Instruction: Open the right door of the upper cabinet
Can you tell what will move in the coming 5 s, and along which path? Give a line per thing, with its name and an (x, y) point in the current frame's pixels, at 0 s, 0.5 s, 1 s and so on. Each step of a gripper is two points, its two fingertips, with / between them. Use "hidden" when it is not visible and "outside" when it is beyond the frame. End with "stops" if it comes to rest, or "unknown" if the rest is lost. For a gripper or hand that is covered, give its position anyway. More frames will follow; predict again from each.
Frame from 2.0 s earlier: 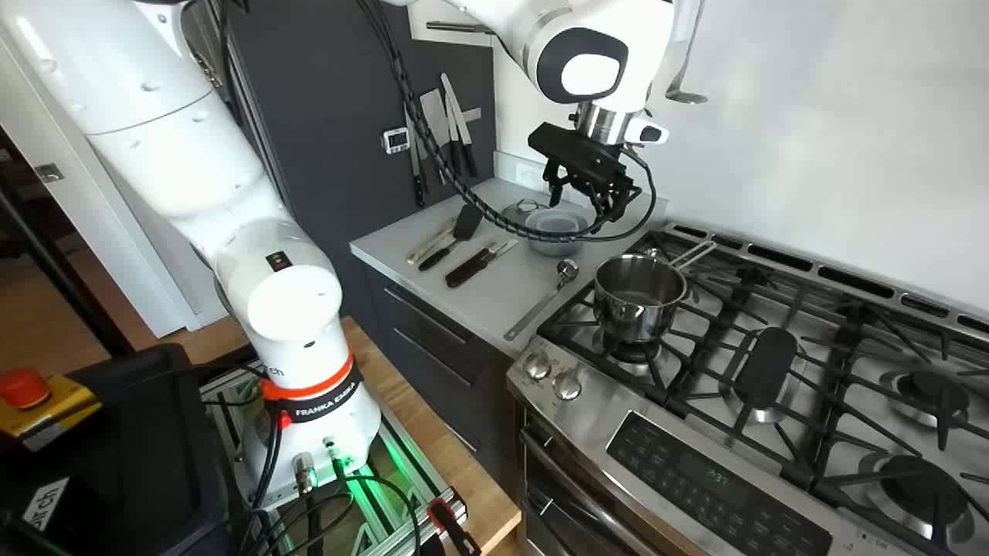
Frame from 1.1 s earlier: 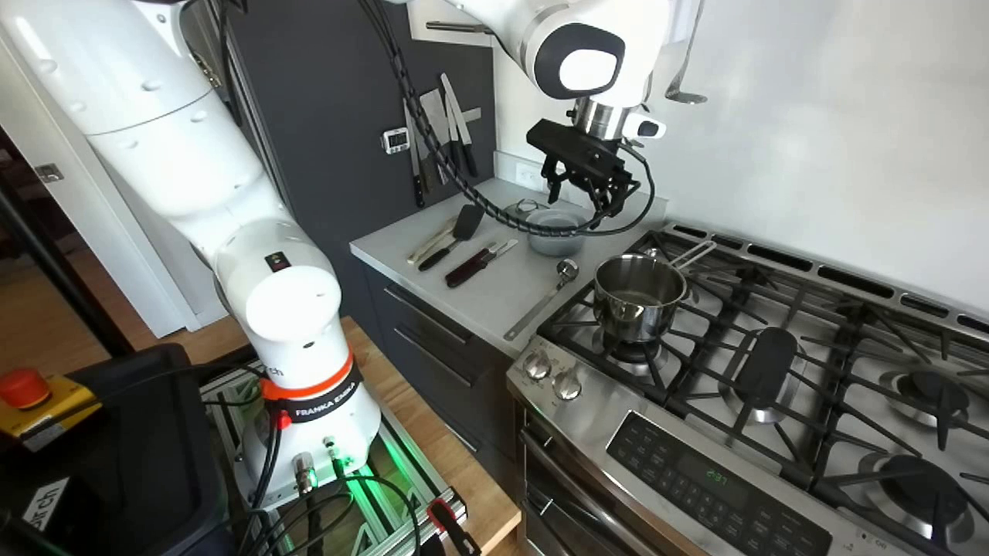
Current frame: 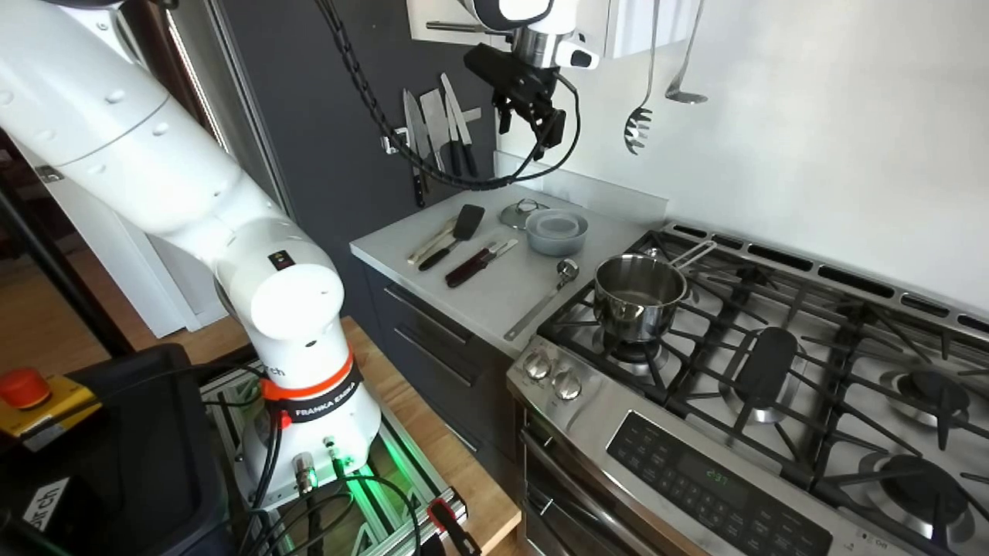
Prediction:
gripper: (537, 160)/(505, 136) (519, 121)/(492, 90) (509, 102)/(485, 69) (508, 89)/(488, 56) (500, 68)/(491, 31) (487, 62)/(486, 24) (490, 58)/(494, 20) (501, 63)/(505, 26) (508, 69)/(512, 33) (509, 71)/(515, 38) (505, 76)/(508, 46)

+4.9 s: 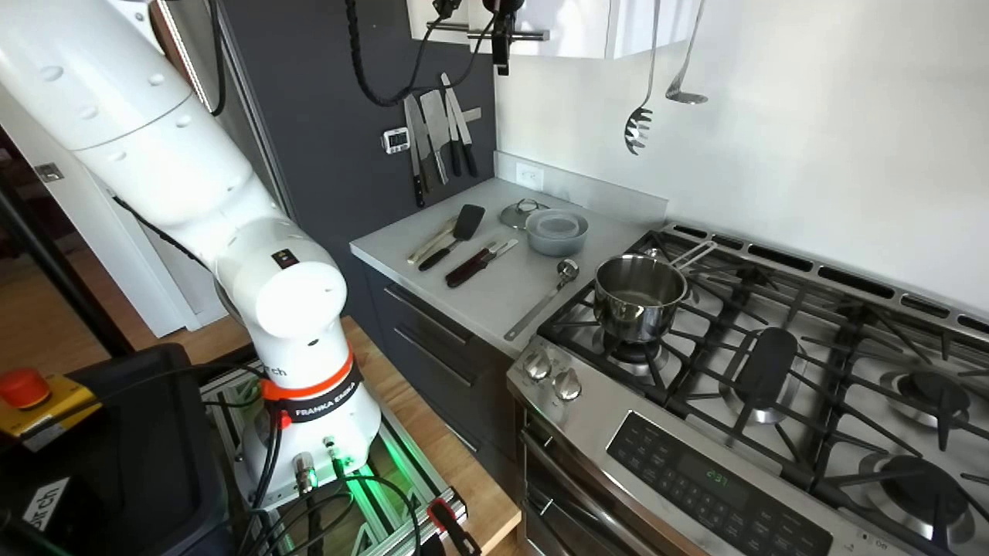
gripper: (504, 75)/(509, 46) (510, 76)/(506, 48) (521, 81)/(507, 54) (540, 86)/(519, 58) (544, 87)/(520, 58) (547, 88)/(523, 55) (551, 64)/(525, 30) (547, 59)/(519, 25) (551, 57)/(520, 27) (546, 27)/(498, 7) outside

